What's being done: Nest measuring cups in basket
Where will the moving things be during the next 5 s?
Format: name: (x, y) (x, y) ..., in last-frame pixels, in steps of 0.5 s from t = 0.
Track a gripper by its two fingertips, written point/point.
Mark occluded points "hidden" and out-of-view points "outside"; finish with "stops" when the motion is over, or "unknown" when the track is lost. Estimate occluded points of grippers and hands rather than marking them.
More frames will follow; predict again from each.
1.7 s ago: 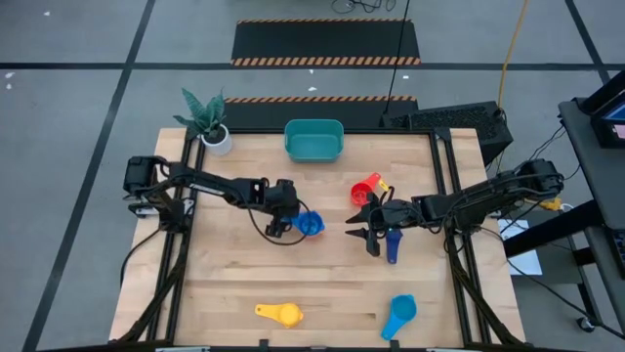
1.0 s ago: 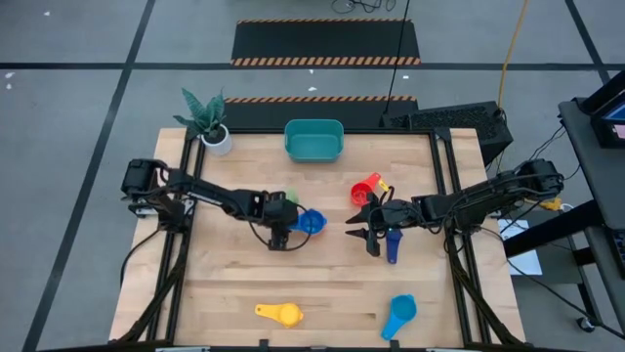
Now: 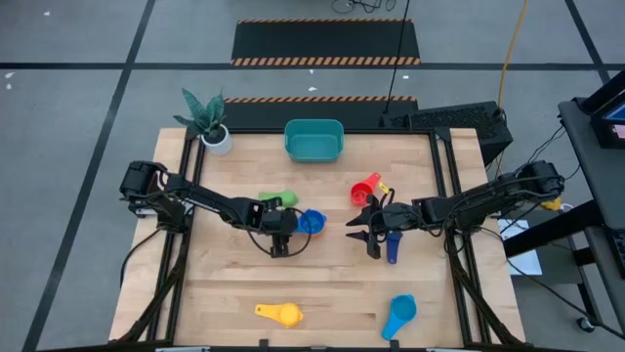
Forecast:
robot's left gripper: (290, 224)/(291, 235) (289, 222)/(292, 236) (286, 210)/(290, 232) (292, 197)/(296, 221) (293, 198)/(297, 222) (301, 199)/(304, 224) (303, 191)/(306, 216) (303, 191)/(306, 216) (305, 191)/(308, 217) (304, 194)/(306, 220) (303, 196)/(305, 224)
robot's right gripper: (345, 234)/(346, 225) (345, 233)/(346, 225) (352, 226)/(353, 217) (360, 197)/(365, 189) (369, 171)/(374, 163) (379, 160)/(386, 152) (365, 162)/(368, 157) (371, 174)/(374, 170) (374, 192)/(376, 189) (363, 210)/(365, 207) (357, 216)/(360, 212)

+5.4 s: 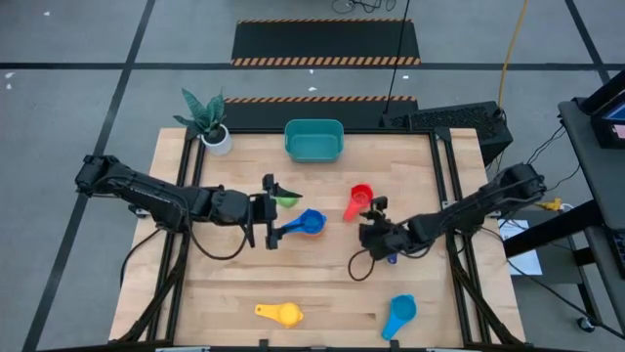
red measuring cup: (358, 199) (358, 200) (357, 202) (355, 206) (353, 214) (351, 222) (350, 225) (348, 224) (344, 222) (340, 220) (331, 218)
robot's left gripper: (303, 195)/(305, 222) (303, 192)/(305, 219) (302, 192)/(305, 219) (302, 189)/(306, 216) (311, 190)/(315, 216) (331, 203)/(332, 220) (334, 201)/(335, 215) (335, 203)/(335, 213) (339, 207)/(339, 211) (337, 209)/(337, 210) (313, 208)/(313, 208)
robot's right gripper: (359, 222)/(360, 213) (354, 212)/(352, 205) (346, 208)/(346, 207) (342, 202)/(342, 202) (344, 204)/(344, 204) (342, 210)/(342, 210) (342, 211)/(342, 211) (342, 211)/(342, 211) (342, 211)/(342, 211) (342, 212)/(343, 209) (353, 217)/(354, 211)

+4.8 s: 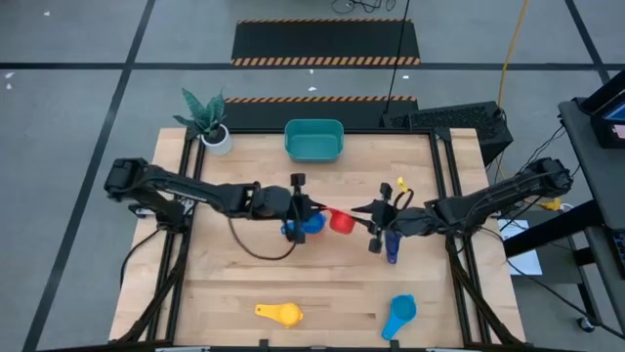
red measuring cup: (338, 219) (322, 217) (309, 216) (311, 217) (311, 216) (311, 218) (310, 220) stops
robot's left gripper: (326, 207)/(326, 208) (304, 219)/(304, 219) (301, 212)/(301, 212) (303, 214)/(303, 215) (303, 210)/(302, 215) (299, 213)/(298, 222) (291, 216)/(290, 226) (283, 215)/(283, 225) (284, 218)/(286, 229) (289, 218)/(297, 243) (293, 216)/(301, 237)

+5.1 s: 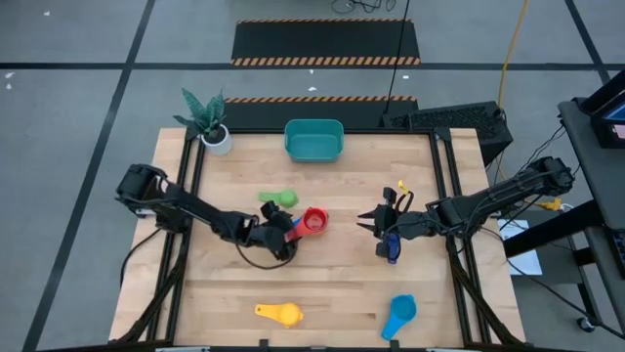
light blue measuring cup: (400, 314) (400, 314) (400, 314) (400, 314) (400, 314) (400, 314) (400, 314) (399, 310) (399, 297) (402, 284) (402, 284)
robot's left gripper: (293, 216)/(302, 237) (295, 220)/(300, 236) (295, 224)/(297, 232) (294, 225)/(297, 236) (285, 219)/(290, 237) (283, 233)/(287, 250) (291, 256)/(293, 273) (289, 265)/(290, 282) (292, 258)/(294, 275) stops
robot's right gripper: (357, 222)/(358, 216) (357, 222)/(358, 216) (357, 222)/(358, 216) (356, 222)/(357, 216) (358, 241)/(359, 235) (379, 277)/(379, 271) (390, 318)/(390, 312) (402, 336)/(400, 330) (391, 314)/(390, 308) (385, 304)/(384, 298) (407, 311)/(406, 304)

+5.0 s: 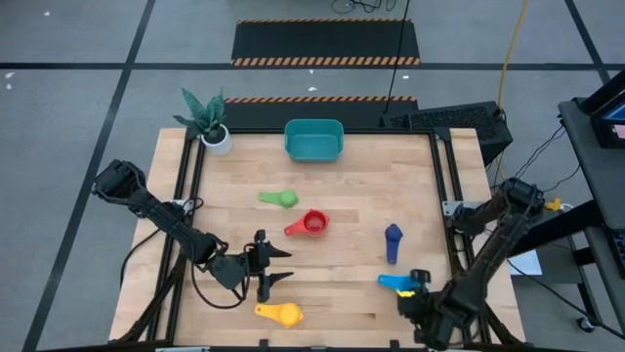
light blue measuring cup: (402, 284) (404, 281) (405, 278) (386, 260) (362, 239) (338, 217) (321, 214) (310, 217) stops
robot's left gripper: (292, 256)/(294, 274) (293, 256)/(294, 274) (294, 253)/(296, 270) (297, 248)/(299, 266) (285, 219)/(290, 235) (267, 211)/(272, 225) (260, 214)/(266, 228) (258, 216)/(264, 230) (258, 215)/(264, 228) (260, 215)/(266, 229) (269, 214)/(275, 228)
robot's right gripper: (407, 311)/(406, 304) (416, 301)/(416, 288) (416, 296)/(416, 295) (405, 290)/(405, 290) (381, 261)/(381, 261) (348, 232)/(348, 232) (326, 222)/(326, 222) (322, 229)/(322, 229) (321, 229)/(321, 229) (321, 230)/(317, 226) (323, 228)/(318, 222)

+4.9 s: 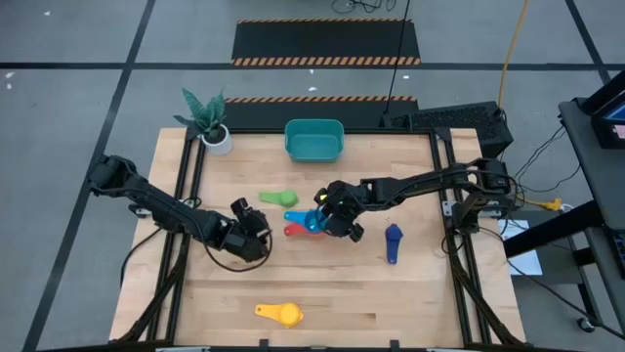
robot's left gripper: (266, 215)/(272, 229) (284, 209)/(288, 225) (296, 204)/(298, 227) (295, 204)/(296, 224) (293, 212)/(293, 232) (293, 224)/(292, 244) (288, 216)/(291, 237) (280, 240)/(280, 264) (271, 280)/(267, 299) (266, 314)/(260, 331) (259, 329)/(250, 344)
robot's right gripper: (324, 228)/(318, 223) (336, 239)/(332, 231) (347, 243)/(344, 235) (351, 249)/(348, 240) (352, 252)/(349, 244) (352, 252)/(349, 244) (352, 252)/(349, 243) (351, 252)/(349, 243) (345, 253)/(344, 244) (333, 274)/(332, 265) (329, 282)/(329, 273)

